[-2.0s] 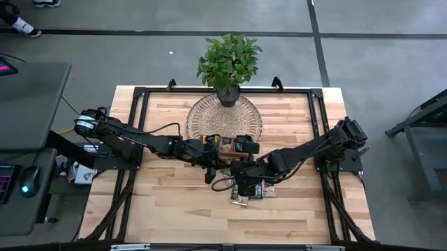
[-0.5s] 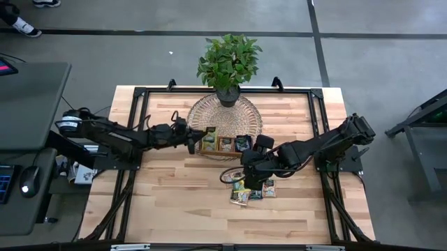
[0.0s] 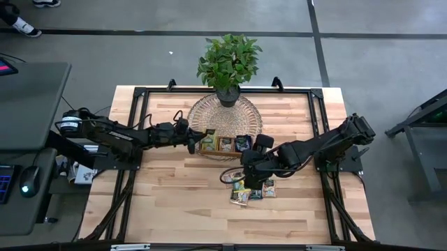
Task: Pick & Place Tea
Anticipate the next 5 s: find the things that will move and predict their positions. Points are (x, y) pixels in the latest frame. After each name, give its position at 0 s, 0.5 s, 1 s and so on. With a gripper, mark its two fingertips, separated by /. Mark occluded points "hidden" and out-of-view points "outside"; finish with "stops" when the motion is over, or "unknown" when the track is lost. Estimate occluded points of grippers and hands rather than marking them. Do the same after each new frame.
robot's left gripper: (207, 134)/(207, 134) (207, 136)/(207, 136) (206, 135)/(208, 138) (211, 140)/(212, 143) (219, 165)/(219, 165) (237, 185)/(237, 185) stops
robot's right gripper: (245, 166)/(248, 154) (245, 166)/(248, 154) (245, 166)/(248, 154) (249, 170)/(256, 160) (252, 181)/(260, 174) (251, 185)/(260, 181) (249, 185)/(258, 182) (248, 184)/(257, 181) (246, 184)/(255, 181) (242, 186)/(250, 182) (244, 184)/(248, 183)

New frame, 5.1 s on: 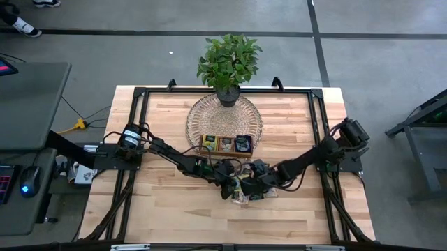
yellow tea bag: (240, 185) (239, 184) (237, 182) (236, 177) (241, 176) (245, 174) (245, 174) (245, 169) (244, 161) (242, 153) (241, 145)
robot's left gripper: (235, 184)/(235, 184) (234, 186)/(234, 186) (235, 188)/(235, 188) (234, 184)/(234, 184) (238, 175)/(238, 175) (243, 173)/(243, 175) (245, 167)/(245, 173) (245, 167)/(245, 171) (245, 169)/(245, 169) (245, 167)/(245, 167) (243, 156)/(243, 156)
robot's right gripper: (244, 184)/(247, 182) (245, 185)/(245, 185) (245, 186)/(245, 186) (250, 182)/(250, 182) (253, 172)/(253, 172) (258, 175)/(258, 175) (254, 172)/(254, 172) (249, 170)/(249, 170) (249, 170)/(249, 170) (249, 176)/(251, 166) (262, 162)/(266, 150)

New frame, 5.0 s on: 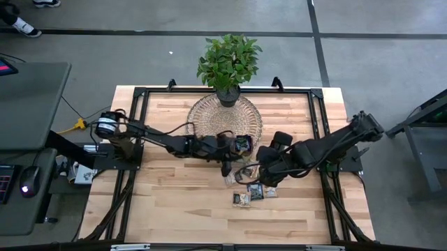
yellow tea bag: (241, 145) (219, 142) (212, 137) (211, 140) (211, 143) (210, 146) stops
robot's left gripper: (243, 156)/(243, 156) (217, 141)/(217, 141) (213, 136)/(213, 136) (211, 138)/(211, 138) (211, 136)/(212, 138) (218, 142)/(219, 145) (217, 148)/(217, 148) (219, 158)/(219, 158) (210, 169)/(210, 169) (213, 169)/(213, 169) (213, 156)/(213, 156)
robot's right gripper: (262, 162)/(266, 150) (263, 161)/(267, 148) (263, 161)/(267, 149) (263, 161)/(267, 148) (262, 161)/(266, 149) (261, 163)/(265, 150) (253, 173)/(258, 161) (253, 187)/(257, 176) stops

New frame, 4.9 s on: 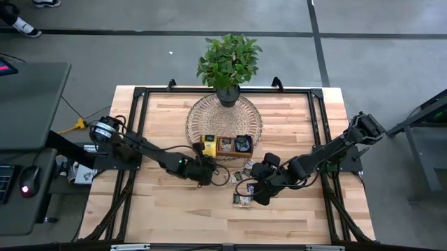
robot's left gripper: (214, 158)/(214, 158) (216, 152)/(216, 152) (216, 149)/(216, 149) (213, 142)/(213, 142) (212, 144)/(212, 144) (212, 142)/(212, 142) (212, 141)/(212, 141) (212, 142)/(212, 142) (212, 143)/(212, 143) (212, 147)/(212, 147) (216, 140)/(216, 140)

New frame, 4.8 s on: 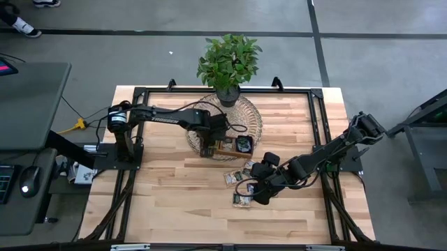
robot's left gripper: (214, 143)/(214, 143) (216, 137)/(216, 137) (218, 141)/(218, 141) (231, 166)/(231, 166) (231, 181)/(231, 181) (233, 183)/(233, 183) (230, 180)/(230, 180) (228, 182)/(228, 182) (228, 184)/(228, 184) (226, 183)/(226, 183) (221, 179)/(221, 179)
robot's right gripper: (250, 184)/(254, 172) (250, 184)/(254, 172) (250, 184)/(254, 172) (249, 180)/(255, 171) (246, 183)/(252, 177) (244, 177)/(251, 172) (243, 180)/(250, 176) (239, 181)/(246, 177) (240, 180)/(244, 178) (242, 182)/(242, 182) (244, 178)/(244, 178)

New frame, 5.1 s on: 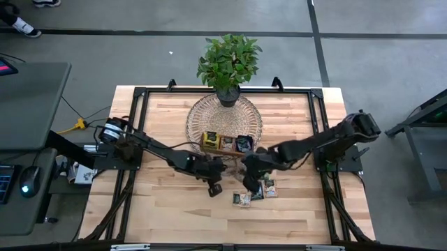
pale orange tea bag: (241, 174) (240, 147) (230, 142) stops
robot's left gripper: (222, 178)/(222, 178) (212, 170)/(212, 170) (203, 166)/(203, 166) (201, 166)/(201, 166) (201, 166)/(201, 166) (201, 166)/(201, 166) (207, 169)/(207, 169) (221, 184)/(221, 184) (228, 188)/(228, 188) stops
robot's right gripper: (245, 175)/(245, 175) (246, 152)/(246, 151) (236, 142)/(236, 142) (231, 141)/(231, 141) (232, 140)/(232, 140) (232, 143)/(232, 138) (238, 145)/(238, 138) (250, 166)/(251, 162) (252, 171)/(252, 171) stops

